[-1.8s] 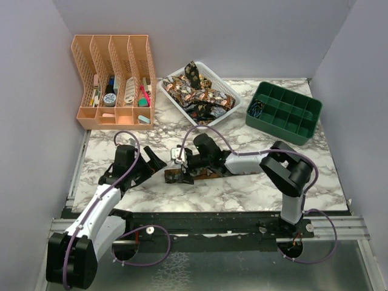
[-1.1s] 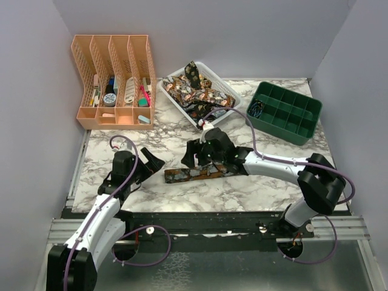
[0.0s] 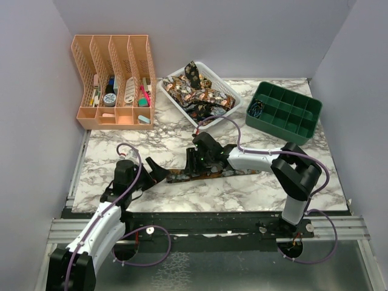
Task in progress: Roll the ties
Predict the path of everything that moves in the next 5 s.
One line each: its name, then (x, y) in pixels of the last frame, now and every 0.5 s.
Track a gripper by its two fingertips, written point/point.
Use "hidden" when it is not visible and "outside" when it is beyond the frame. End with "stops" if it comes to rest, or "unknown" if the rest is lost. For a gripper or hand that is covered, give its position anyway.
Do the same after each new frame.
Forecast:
robot's left gripper: (157, 179)/(170, 172) (164, 182)/(176, 177) (165, 181)/(176, 175) (167, 178)/(176, 172) (168, 178)/(175, 172) (170, 178)/(176, 173) (170, 178)/(174, 175) (172, 176)/(174, 175) (167, 171)/(170, 170) (164, 166)/(167, 166) (167, 166)/(169, 166)
robot's right gripper: (185, 172)/(194, 171) (186, 172)/(194, 171) (187, 172)/(194, 171) (187, 172)/(194, 171) (187, 172)/(194, 171) (187, 172)/(194, 171) (187, 172)/(193, 171) (185, 173)/(194, 171) (189, 174)/(200, 171) (201, 168)/(213, 166) (207, 170)/(218, 169)

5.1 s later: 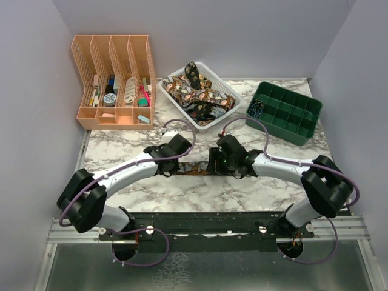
brown floral tie: (211, 169) (217, 168) (225, 168) (233, 169) (236, 169) (238, 169) (229, 168) (222, 166) stops
robot's left gripper: (168, 166)/(171, 166) (174, 162)/(177, 162) (177, 160)/(180, 160) (183, 159)/(187, 160) (192, 161)/(197, 162) (197, 161)/(210, 166) (197, 153)/(218, 158) (159, 155)/(180, 153) (161, 161)/(178, 157) (168, 163)/(183, 159) (174, 162)/(189, 158)
robot's right gripper: (207, 169)/(219, 169) (208, 169)/(215, 169) (215, 158)/(221, 160) (224, 160)/(230, 163) (226, 161)/(233, 164) (228, 162)/(235, 165) (224, 160)/(235, 165) (213, 159)/(223, 163) (203, 157)/(212, 160) (202, 158)/(209, 161) (205, 161)/(212, 163)

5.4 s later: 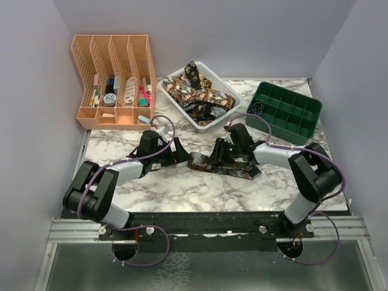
brown floral tie: (223, 166) (223, 167) (224, 167) (224, 167) (224, 167) (224, 167) (224, 167) (224, 167) (221, 170) (213, 175) (209, 178)
robot's left gripper: (179, 160)/(192, 157) (185, 159)/(195, 157) (189, 159)/(196, 158) (177, 149)/(191, 148) (163, 161)/(180, 158) (162, 162)/(178, 159) (161, 163)/(177, 160) (159, 164)/(176, 160) (158, 164)/(175, 161) (153, 168)/(169, 162) (152, 171)/(168, 164)
robot's right gripper: (208, 162)/(215, 164) (208, 162)/(216, 164) (208, 159)/(218, 160) (210, 153)/(217, 151) (198, 156)/(202, 156) (198, 159)/(204, 158) (201, 165)/(211, 150) (199, 169)/(206, 153) (197, 170)/(200, 157) (185, 187)/(184, 174) (189, 185)/(192, 165)

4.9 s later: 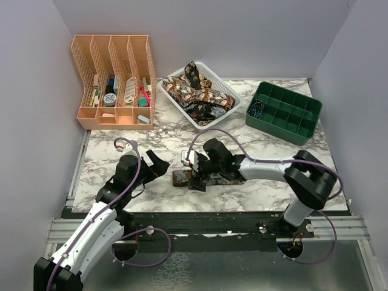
robot's left gripper: (152, 171)/(168, 163) (150, 174)/(166, 165) (154, 177)/(169, 168) (159, 176)/(173, 170) (166, 177)/(179, 173) (170, 178)/(182, 175) (171, 179)/(183, 176) (170, 177)/(182, 175) (171, 178)/(182, 176) (174, 177)/(184, 173) (176, 177)/(185, 174)
robot's right gripper: (188, 188)/(189, 168) (194, 176)/(209, 168) (195, 172)/(207, 172) (191, 176)/(199, 176) (194, 178)/(199, 178) (196, 179)/(202, 179) (192, 176)/(202, 176) (192, 172)/(200, 172) stops

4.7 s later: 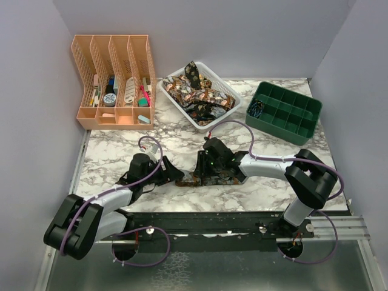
brown floral tie: (210, 178) (210, 178) (210, 178) (210, 178) (210, 177) (208, 173) (209, 172) (213, 172) (221, 172) (227, 172) (230, 172)
robot's left gripper: (175, 177)/(184, 173) (176, 177)/(186, 174) (179, 179)/(187, 175) (181, 179)/(189, 175) (181, 180)/(186, 178) (177, 173)/(183, 171) (178, 168)/(185, 168) (182, 165)/(190, 166) (187, 165)/(195, 167) (197, 166)/(206, 169) (204, 167)/(215, 171)
robot's right gripper: (195, 173)/(202, 173) (195, 173)/(202, 173) (195, 173)/(202, 173) (195, 173)/(203, 173) (194, 173)/(203, 173) (198, 165)/(212, 163) (215, 161)/(231, 161) (221, 162)/(236, 163) (227, 164)/(242, 167) (231, 160)/(246, 165) (234, 160)/(248, 165)

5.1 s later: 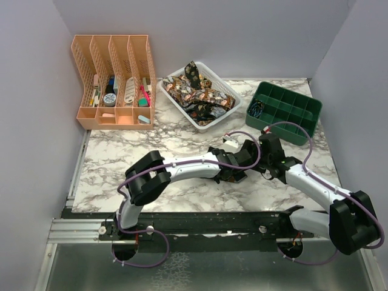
brown floral tie: (230, 172) (223, 171) (219, 171) (220, 171) (220, 171) (219, 171) (219, 171) (213, 173) (199, 176) stops
robot's left gripper: (204, 167)/(218, 172) (202, 159)/(223, 164) (170, 166)/(191, 164) (178, 166)/(196, 163) (175, 166)/(193, 163) (163, 167)/(180, 161) (161, 168)/(179, 163) (159, 169)/(177, 164) (155, 171)/(172, 164) stops
robot's right gripper: (234, 160)/(249, 165) (230, 161)/(244, 166) (217, 166)/(227, 169) (218, 169)/(226, 172) (215, 162)/(228, 156) (205, 175)/(211, 156) (207, 180)/(211, 163) (195, 179)/(196, 168) (183, 188)/(184, 169) (196, 168)/(210, 153) (201, 177)/(217, 176)

